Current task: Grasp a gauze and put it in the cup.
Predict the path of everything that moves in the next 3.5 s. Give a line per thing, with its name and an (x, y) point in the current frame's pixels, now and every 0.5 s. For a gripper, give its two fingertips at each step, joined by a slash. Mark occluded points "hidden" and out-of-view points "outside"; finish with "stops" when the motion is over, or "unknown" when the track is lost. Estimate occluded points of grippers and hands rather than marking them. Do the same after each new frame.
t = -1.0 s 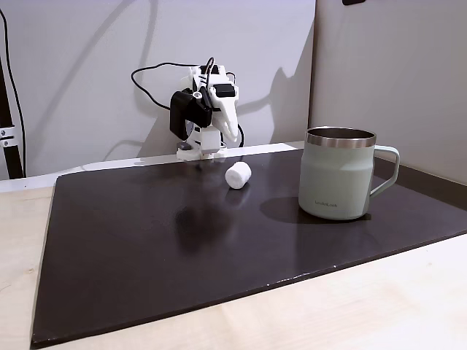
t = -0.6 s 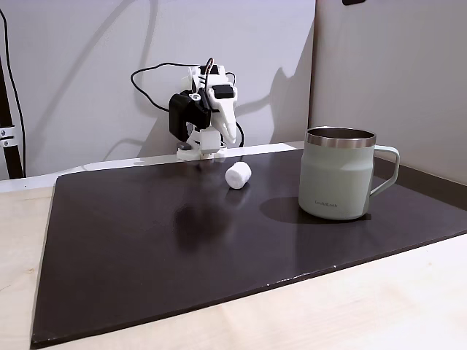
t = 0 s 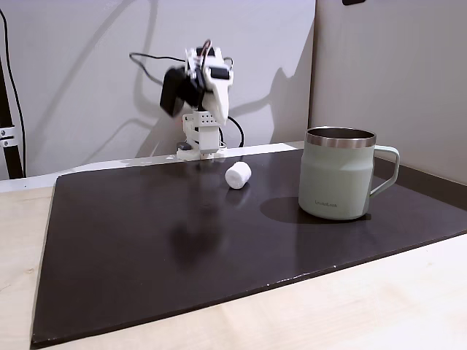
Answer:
white gauze roll: (238, 175) (238, 175) (238, 175) (238, 175) (234, 174) (247, 131) (288, 110) (320, 93)
white robot gripper: (221, 125)/(225, 123) (223, 101)/(238, 87) (212, 133)/(245, 128) (225, 168)/(258, 170) (224, 174)/(244, 177) (238, 132)/(257, 133) (278, 113)/(299, 113) (310, 98)/(333, 97)

